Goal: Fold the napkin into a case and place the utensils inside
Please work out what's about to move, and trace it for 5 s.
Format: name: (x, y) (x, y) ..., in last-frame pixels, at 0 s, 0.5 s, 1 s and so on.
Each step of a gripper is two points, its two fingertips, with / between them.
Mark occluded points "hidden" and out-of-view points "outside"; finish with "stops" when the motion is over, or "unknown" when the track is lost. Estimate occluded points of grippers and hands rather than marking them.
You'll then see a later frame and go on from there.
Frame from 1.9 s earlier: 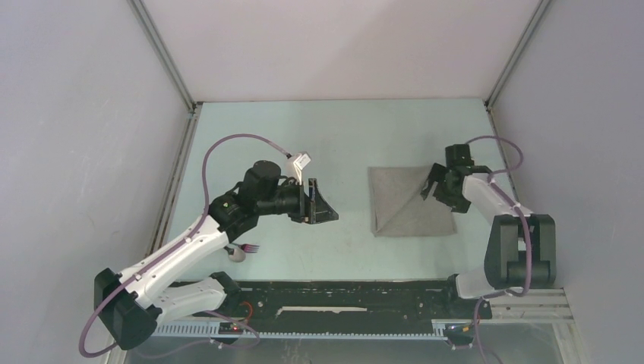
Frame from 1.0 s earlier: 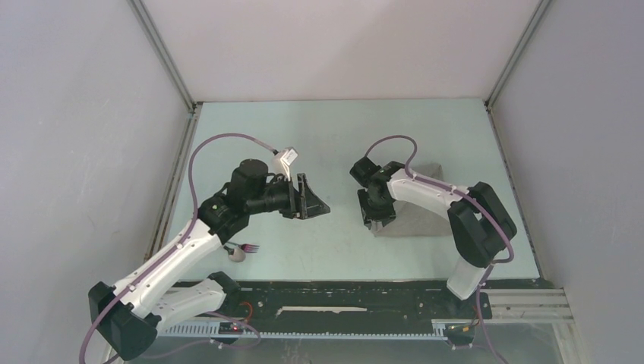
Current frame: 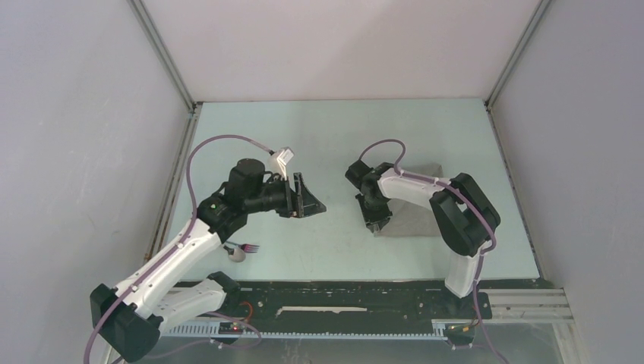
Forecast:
grey cloth napkin: (410, 201) (410, 201) (409, 202) (409, 203) (408, 203) (405, 205) (365, 203) (328, 196) (336, 199) stops
robot's left gripper: (312, 206)/(325, 207) (303, 208)/(317, 203) (323, 208)/(333, 192) (356, 198)/(365, 180) (365, 195)/(373, 182) (369, 189)/(370, 187) (337, 175)/(337, 175) (298, 145)/(298, 145) (368, 190)/(374, 191) (355, 188)/(380, 193) (326, 215)/(344, 215)
robot's right gripper: (374, 229)/(379, 228) (378, 227)/(378, 227) (375, 224)/(375, 224) (378, 222)/(378, 222) (378, 220)/(378, 220) (377, 221)/(377, 221) (344, 228)/(344, 228) (298, 209)/(298, 209) (370, 223)/(379, 229) (393, 205)/(405, 214) (380, 180)/(388, 192)

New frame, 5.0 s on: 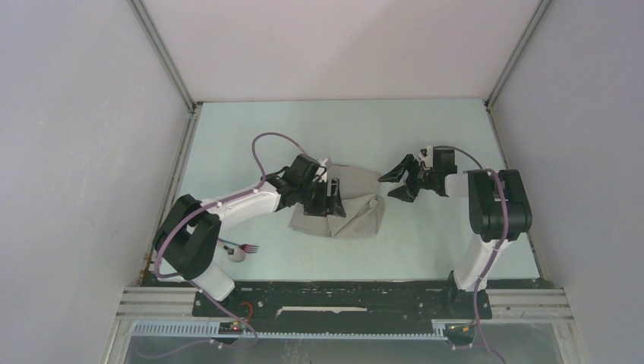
grey cloth napkin: (339, 200) (339, 200) (349, 190) (349, 190) (349, 190) (349, 192) (348, 194) (353, 201) stops
robot's left gripper: (327, 214)/(344, 214) (328, 213)/(347, 212) (330, 216)/(349, 216) (337, 208)/(352, 206) (333, 198)/(353, 197) (333, 199)/(350, 199) (349, 207)/(349, 207) (385, 228)/(394, 231) (348, 223)/(363, 226) (314, 182)/(327, 180) (322, 174)/(331, 173)
robot's right gripper: (379, 180)/(387, 193) (372, 175)/(376, 183) (373, 153)/(375, 156) (385, 176)/(396, 185) (386, 208)/(390, 212) (387, 221)/(387, 221) (386, 224)/(386, 224) (390, 228)/(391, 229) (394, 222)/(403, 230) (386, 223)/(395, 231) (385, 223)/(393, 231)

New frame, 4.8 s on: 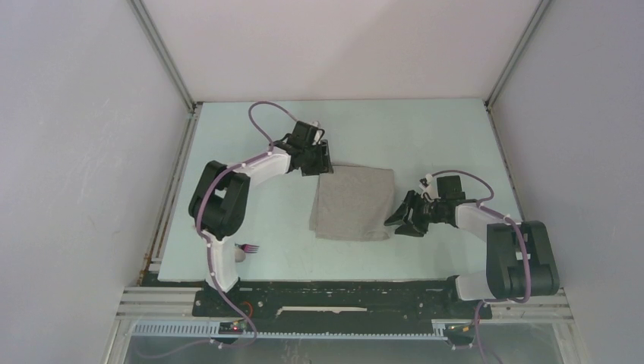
grey cloth napkin: (353, 202) (353, 202) (353, 202) (349, 194) (348, 194) (348, 194) (348, 194) (348, 194) (363, 198) (366, 198) (369, 197)
robot's left gripper: (320, 173)/(332, 171) (320, 172)/(332, 171) (323, 171)/(326, 170) (324, 160)/(324, 160) (317, 161)/(328, 159) (311, 177)/(321, 174) (312, 187)/(322, 184) (309, 191)/(322, 188) (310, 195)/(321, 192) (303, 200)/(315, 196) (291, 199)/(303, 194)
robot's right gripper: (385, 223)/(394, 231) (383, 224)/(392, 231) (383, 224)/(392, 231) (381, 225)/(389, 231) (377, 214)/(386, 222) (378, 222)/(383, 225) (379, 223)/(387, 227) (379, 225)/(380, 226) (404, 217)/(404, 217) (406, 192)/(426, 191) (342, 226)/(349, 224)

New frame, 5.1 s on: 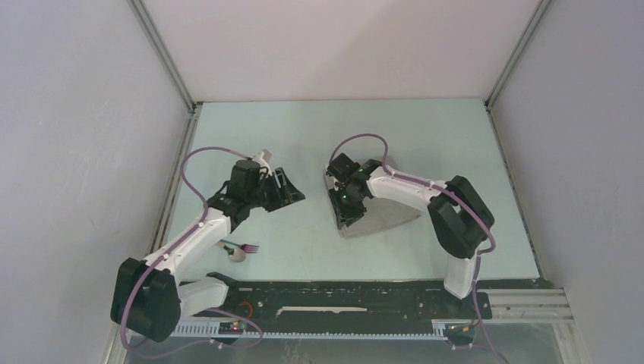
robot's left gripper: (291, 201)/(303, 196) (291, 203)/(304, 198) (292, 202)/(304, 197) (291, 201)/(304, 196) (291, 202)/(303, 197) (288, 203)/(300, 198) (284, 205)/(296, 199) (282, 206)/(294, 200) (288, 208)/(302, 199) (308, 206)/(317, 189) (296, 208)/(308, 194)

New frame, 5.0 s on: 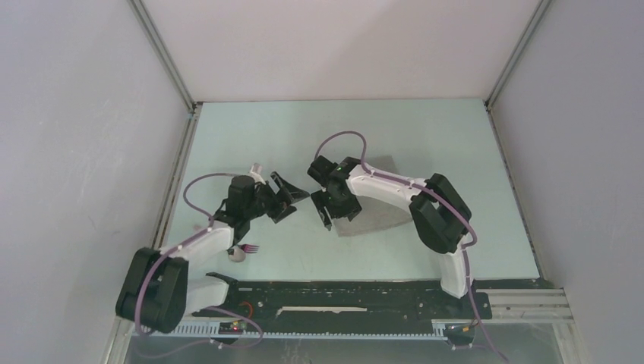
grey cloth napkin: (368, 196) (368, 196) (368, 196) (370, 194) (373, 193) (375, 193) (376, 193) (376, 193) (379, 193) stops
robot's left gripper: (296, 208)/(308, 194) (288, 211)/(302, 201) (286, 214)/(300, 204) (290, 216)/(304, 204) (310, 213)/(320, 196) (322, 191)/(330, 174) (324, 186)/(334, 174) (329, 180)/(331, 178) (339, 172)/(339, 172) (360, 162)/(360, 162) (372, 165)/(372, 165)
robot's right gripper: (330, 228)/(349, 219) (334, 231)/(350, 224) (342, 226)/(342, 226) (347, 221)/(347, 221) (350, 217)/(350, 217) (363, 214)/(363, 214) (363, 211)/(363, 211) (364, 209)/(364, 209) (374, 212)/(374, 212) (384, 212)/(384, 212) (389, 215)/(389, 215)

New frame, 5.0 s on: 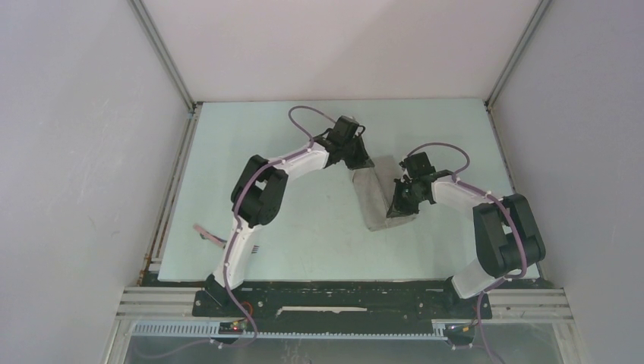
robot's left gripper: (372, 164)/(372, 164) (375, 165)/(375, 165) (376, 168)/(376, 168) (376, 168)/(376, 168) (376, 168)/(376, 168) (375, 169)/(383, 165) (370, 146)/(373, 144) (374, 167)/(374, 167) (371, 165)/(371, 165) (369, 166)/(373, 162) (363, 145)/(374, 139)
robot's right gripper: (389, 215)/(389, 215) (391, 214)/(391, 214) (388, 205)/(401, 207) (358, 196)/(361, 198) (357, 198)/(361, 201) (366, 214)/(370, 218) (367, 211)/(371, 214) (366, 215)/(369, 218) (367, 219)/(372, 222) (376, 214)/(385, 219) (409, 190)/(420, 200)

